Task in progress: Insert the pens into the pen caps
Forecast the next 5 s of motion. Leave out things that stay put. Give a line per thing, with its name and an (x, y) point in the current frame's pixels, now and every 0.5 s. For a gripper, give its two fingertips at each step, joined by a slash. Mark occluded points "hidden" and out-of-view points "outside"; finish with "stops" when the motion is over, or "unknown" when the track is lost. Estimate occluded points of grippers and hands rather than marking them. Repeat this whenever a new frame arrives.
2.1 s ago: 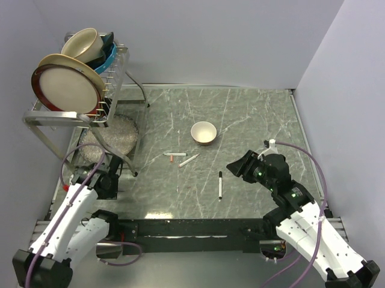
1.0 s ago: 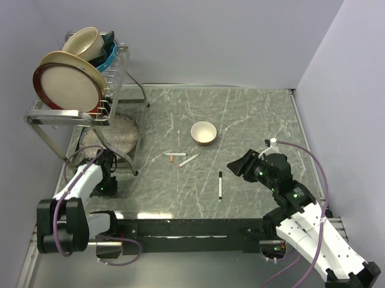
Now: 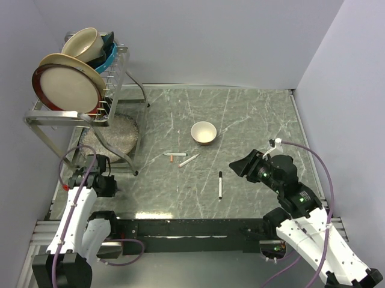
purple pen: hidden (122, 190) (138, 188) (152, 181) (155, 175) (158, 176) (168, 178) (182, 178) (187, 176) (189, 174) (187, 169)
robot's left gripper: (115, 190)/(115, 189) (119, 188)/(119, 187) (137, 184)/(137, 184) (154, 180)/(154, 180) (157, 177)/(157, 177) (159, 179)/(159, 179) (167, 182)/(167, 182) (185, 178)/(185, 178) (190, 176)/(191, 176) (194, 175)/(194, 175) (188, 170)/(189, 170)
robot's right gripper: (230, 164)/(238, 167) (230, 161)/(238, 164) (225, 160)/(233, 162) (215, 155)/(222, 157) (201, 160)/(208, 162) (192, 158)/(200, 159) (186, 160)/(194, 161) (181, 162)/(188, 163) (186, 161)/(186, 161) (187, 160)/(187, 160) (208, 149)/(218, 151)

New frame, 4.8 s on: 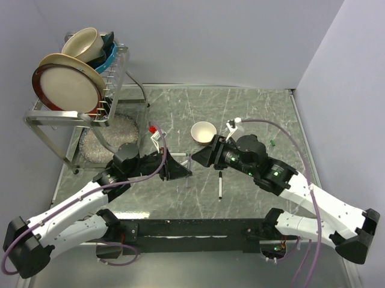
purple pen: (188, 171) (183, 166) (179, 164) (174, 161) (172, 159) (171, 158) stops
robot's left gripper: (191, 172)/(191, 173) (185, 164)/(186, 164) (181, 167)/(182, 168) (176, 162)/(177, 164) (175, 161)/(176, 162) (174, 160)/(175, 161) stops
robot's right gripper: (193, 155)/(201, 157) (229, 156)/(238, 161) (230, 153)/(243, 149) (243, 167)/(250, 157) (241, 165)/(247, 154) (237, 169)/(242, 157) (229, 170)/(235, 159) (220, 153)/(229, 149) (222, 163)/(230, 163) (227, 165)/(230, 165) (235, 166)/(235, 166)

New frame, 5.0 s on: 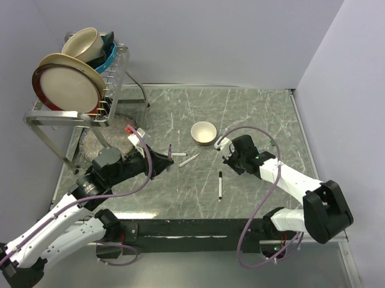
purple pen: (169, 158) (169, 158) (169, 158) (168, 158) (168, 158) (168, 159) (168, 159) (168, 159) (168, 159) (176, 162) (184, 165)
robot's left gripper: (172, 159)/(173, 160) (172, 159)/(173, 160) (171, 159)/(172, 160) (171, 159)/(172, 160) (171, 159)/(172, 160) (170, 160)/(171, 161) (170, 160)/(172, 162) (171, 161)/(172, 162) (171, 161)/(172, 162) (173, 162)/(174, 163) (189, 170)/(190, 171)
robot's right gripper: (234, 166)/(234, 166) (232, 172)/(232, 172) (230, 175)/(231, 169) (230, 171)/(232, 164) (226, 132)/(233, 132) (229, 164)/(232, 169) (231, 166)/(232, 173) (233, 167)/(234, 174) (233, 172)/(234, 175) (240, 169)/(241, 171) (227, 137)/(228, 138)

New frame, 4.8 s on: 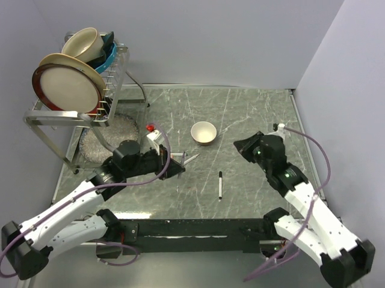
purple pen: (182, 165) (189, 165) (192, 165) (192, 165) (192, 164) (192, 165) (192, 165) (192, 167) (192, 172) (191, 175) (188, 177)
translucent purple pen cap: hidden (199, 147) (198, 147) (196, 147) (195, 147) (195, 147) (195, 148) (194, 152) (195, 162) (193, 166) (189, 168)
robot's left gripper: (184, 168)/(185, 169) (194, 169)/(195, 170) (195, 169)/(196, 170) (194, 168)/(195, 169) (195, 168)/(195, 169) (194, 169)/(195, 169) (194, 169)/(195, 170) (194, 170)/(195, 171) (194, 172)/(195, 173) (192, 178)/(193, 178) (190, 176)/(191, 177)
robot's right gripper: (236, 143)/(237, 144) (204, 139)/(205, 139) (200, 140)/(200, 140) (198, 141)/(199, 141) (197, 142)/(198, 142) (196, 143)/(197, 143) (196, 141)/(198, 141) (194, 147)/(195, 147) (195, 156)/(196, 156) (194, 164)/(195, 164) (189, 163)/(190, 163)

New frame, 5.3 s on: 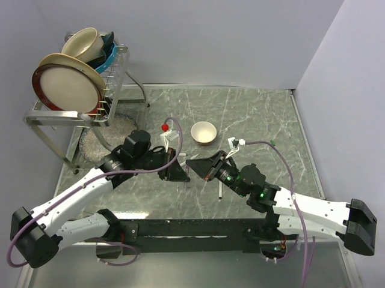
purple pen: (186, 176) (183, 174) (193, 179) (203, 184) (213, 190) (213, 185) stops
translucent purple pen cap: (187, 166) (187, 163) (197, 169) (206, 176) (213, 182) (212, 177) stops
robot's left gripper: (188, 176)/(189, 177) (186, 170)/(186, 171) (182, 157)/(185, 161) (170, 152)/(180, 164) (164, 156)/(177, 166) (163, 155)/(175, 166) (162, 154)/(175, 165) (168, 144)/(181, 151) (190, 154)/(197, 159) (190, 155)/(197, 161) (191, 157)/(194, 159)
robot's right gripper: (186, 163)/(187, 163) (188, 159)/(188, 159) (193, 153)/(194, 153) (208, 167)/(210, 167) (211, 179)/(213, 179) (211, 174)/(213, 174) (211, 170)/(217, 170) (217, 154)/(224, 155) (230, 157)/(236, 158) (238, 158)/(244, 160) (240, 159)/(246, 161)

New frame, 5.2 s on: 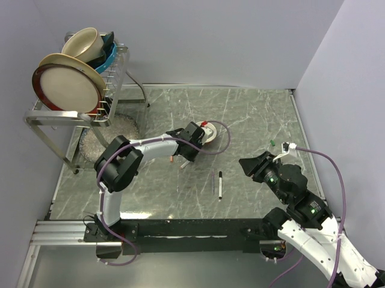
white pen with orange tip: (190, 160) (192, 163) (200, 155) (200, 153) (200, 153) (201, 153) (216, 152) (226, 151) stops
robot's left gripper: (192, 158)/(193, 159) (193, 161)/(194, 162) (202, 151)/(203, 151) (202, 146)/(203, 146) (200, 146)/(201, 146) (198, 147)/(200, 146) (177, 137)/(189, 136) (166, 159)/(172, 158) (167, 159)/(173, 159) stops
robot's right gripper: (240, 159)/(246, 161) (225, 165)/(231, 167) (211, 163)/(216, 165) (202, 162)/(206, 163) (195, 159)/(198, 159) (194, 160)/(194, 160) (213, 157)/(214, 157) (220, 157)/(221, 157) stops

